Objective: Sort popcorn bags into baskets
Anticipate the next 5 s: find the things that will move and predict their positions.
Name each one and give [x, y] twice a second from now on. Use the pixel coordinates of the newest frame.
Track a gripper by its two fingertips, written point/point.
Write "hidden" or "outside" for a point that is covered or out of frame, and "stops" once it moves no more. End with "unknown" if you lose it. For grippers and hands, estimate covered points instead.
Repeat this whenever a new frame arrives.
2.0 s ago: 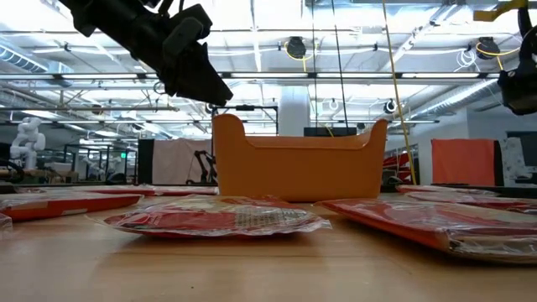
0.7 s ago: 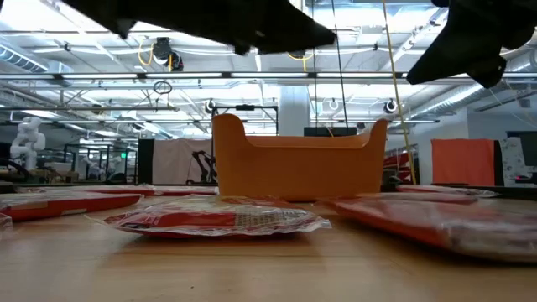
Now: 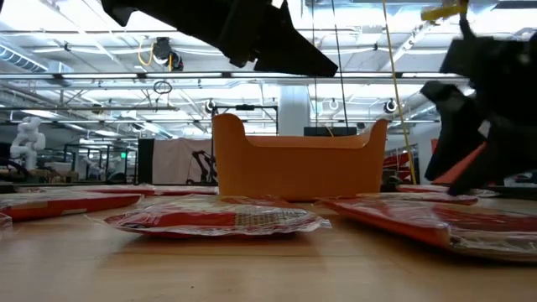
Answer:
red popcorn bag: [417, 200] [392, 188] [375, 167] [368, 135] [362, 102] [326, 42] [313, 45] [310, 67] [310, 119] [310, 125] [300, 138]
robot's left gripper: [324, 67]/[332, 69] [324, 70]/[332, 72] [322, 74]/[328, 76] [334, 107]/[348, 122] [340, 99]/[341, 101] [307, 8]/[308, 10] outside [289, 54]/[288, 56] [295, 106]/[294, 109] [296, 110]/[294, 113] [297, 106]/[289, 121]
robot's right gripper: [439, 199]/[422, 184] [411, 215]/[409, 213] [393, 133]/[393, 133] [372, 106]/[372, 106] [368, 89]/[368, 89] [385, 4]/[382, 9] [385, 41]/[385, 43] [393, 59]/[392, 62] stops

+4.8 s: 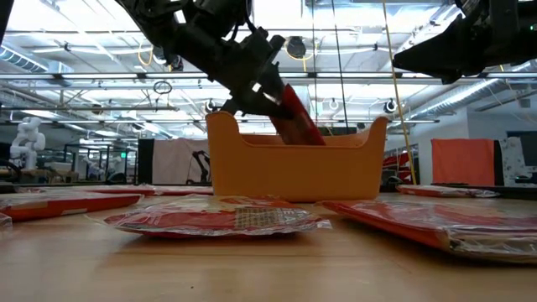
robot's left gripper: [297, 107]/[291, 117] [297, 105]/[286, 122] [293, 60]/[284, 77] [241, 48]/[244, 50] [226, 77]/[229, 77] [219, 97]/[221, 97] stops
robot's right gripper: [393, 60]/[392, 63] [394, 64]/[393, 67] [394, 64]/[393, 68] [393, 70]/[393, 73] [383, 48]/[387, 50] [379, 71]/[382, 73] [427, 132]/[432, 131] [442, 181]/[457, 179] [428, 189]/[447, 184] [436, 202]/[448, 197] [444, 200]/[444, 200]

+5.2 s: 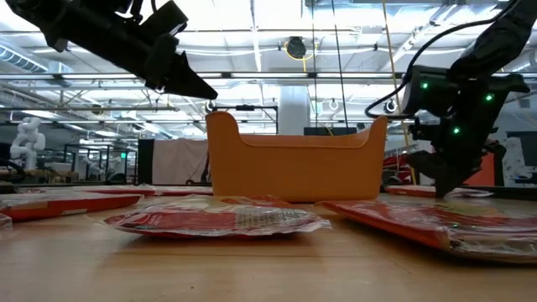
red popcorn bag: [438, 191] [417, 174] [403, 154] [409, 156] [413, 157] [412, 149] [427, 143] [470, 179] [492, 199] stops
robot's left gripper: [215, 97]/[217, 97] [215, 98]/[217, 98] [215, 98]/[217, 98] [215, 98]/[217, 98] [226, 75]/[229, 74] [260, 48]/[263, 46] [323, 32]/[333, 23] [390, 53]/[425, 29] [383, 66]/[411, 58] [374, 90]/[394, 88] [376, 88]/[395, 87]
robot's right gripper: [440, 196]/[440, 196] [408, 151]/[409, 151] [389, 109]/[389, 109] [393, 112]/[393, 112] [392, 115]/[392, 115] [385, 90]/[385, 90] [403, 84]/[403, 84] [409, 63]/[409, 63] [484, 93]/[484, 95] outside/[518, 161] outside

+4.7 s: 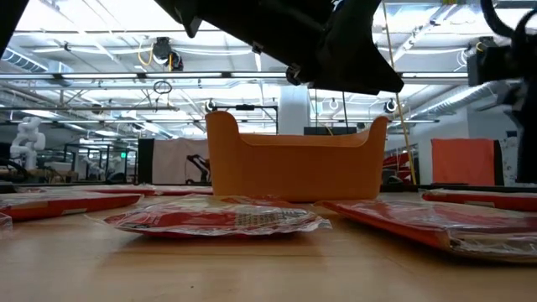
red popcorn bag: [493, 200] [498, 199] [499, 199] [495, 198] [490, 194] [483, 182] [476, 175] [478, 200] stops
robot's left gripper: [376, 88]/[396, 85] [376, 88]/[395, 88] [374, 89]/[393, 88] [375, 89]/[394, 88] [376, 90]/[394, 90] [407, 86]/[425, 95] [411, 134]/[434, 161] [429, 153]/[437, 167] [431, 171]/[440, 185] [427, 173]/[437, 188] [433, 178]/[442, 194]
robot's right gripper: outside/[523, 185] [532, 215]/[531, 214] [519, 169]/[518, 169] outside/[533, 204] [528, 203]/[527, 202] [500, 158]/[500, 158] [498, 152]/[498, 152] [497, 148]/[497, 148] [502, 181]/[492, 180] [491, 211]/[490, 210] [482, 177]/[482, 177]

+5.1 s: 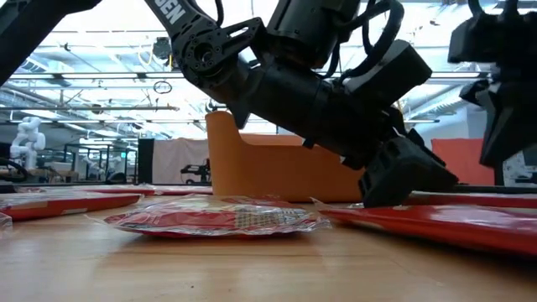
red popcorn bag: [476, 202] [474, 203] [470, 203] [473, 185] [468, 172] [459, 168] [449, 165] [440, 163] [401, 86] [334, 13] [295, 45]
robot's left gripper: [437, 181]/[446, 198] [424, 179]/[439, 201] [422, 181]/[437, 202] [425, 176]/[439, 197] [426, 173]/[433, 185] [434, 172]/[439, 177] [411, 150]/[413, 151] [410, 151]/[414, 153] [325, 71]/[330, 62] [214, 61]/[217, 56] [202, 74]/[206, 70]
robot's right gripper: [480, 168]/[480, 168] [523, 194]/[513, 192] [516, 220]/[510, 217] [503, 181]/[503, 181] [490, 146]/[489, 146] [468, 121]/[459, 125] [450, 140]/[439, 140] [436, 170]/[434, 169] [408, 93]/[405, 92] [344, 17]/[343, 14] [306, 52]/[305, 49]

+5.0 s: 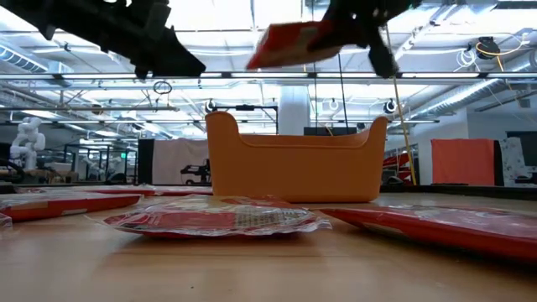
red popcorn bag: [295, 45] [280, 73] [276, 81] [273, 82] [271, 101] [277, 143] [279, 164] hidden hidden hidden hidden
robot's left gripper: [202, 74]/[206, 70] [201, 76]/[206, 73] [201, 77]/[205, 73] [202, 76]/[206, 72] [202, 75]/[206, 72] [203, 73]/[206, 70] [202, 74]/[206, 70] [198, 84]/[201, 81] [170, 123]/[173, 120] [131, 132]/[131, 128] [107, 157]/[106, 157]
robot's right gripper: [306, 52]/[305, 49] [286, 82]/[285, 79] [281, 91]/[281, 89] [272, 76]/[272, 74] [272, 111]/[272, 109] [283, 142]/[283, 138] [285, 156]/[283, 148] [280, 96]/[282, 94] [279, 36]/[281, 43] outside outside/[327, 6]

